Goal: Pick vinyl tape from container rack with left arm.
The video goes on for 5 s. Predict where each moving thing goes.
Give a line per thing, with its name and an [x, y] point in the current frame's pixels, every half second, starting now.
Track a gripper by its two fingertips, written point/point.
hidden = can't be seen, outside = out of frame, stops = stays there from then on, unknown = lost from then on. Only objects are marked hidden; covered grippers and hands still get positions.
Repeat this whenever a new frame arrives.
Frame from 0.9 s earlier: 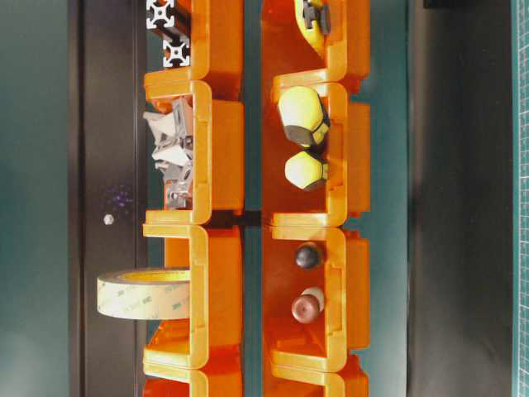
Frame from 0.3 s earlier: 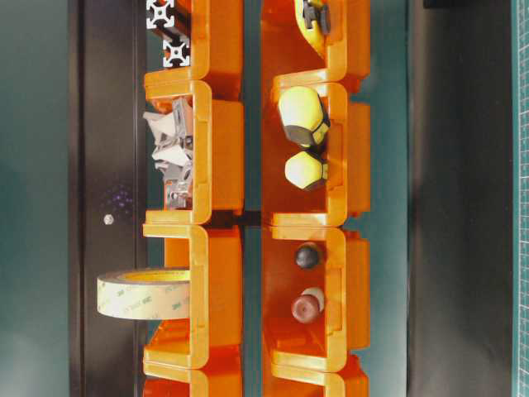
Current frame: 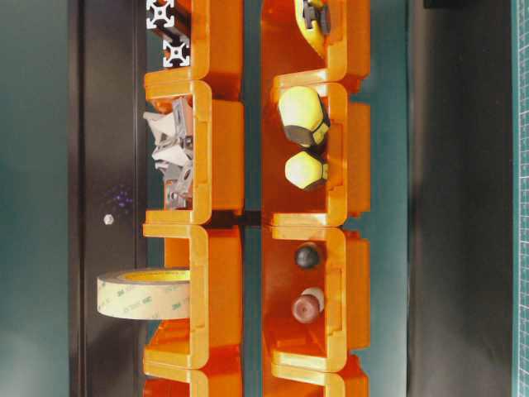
red vinyl tape roll: [175, 395] [175, 395] [175, 395] [175, 395] [175, 395] [131, 389] hidden hidden hidden [517, 238] hidden
black robot gripper: outside outside outside outside outside outside outside outside outside [525, 257]/[527, 286] [401, 263]/[418, 302]

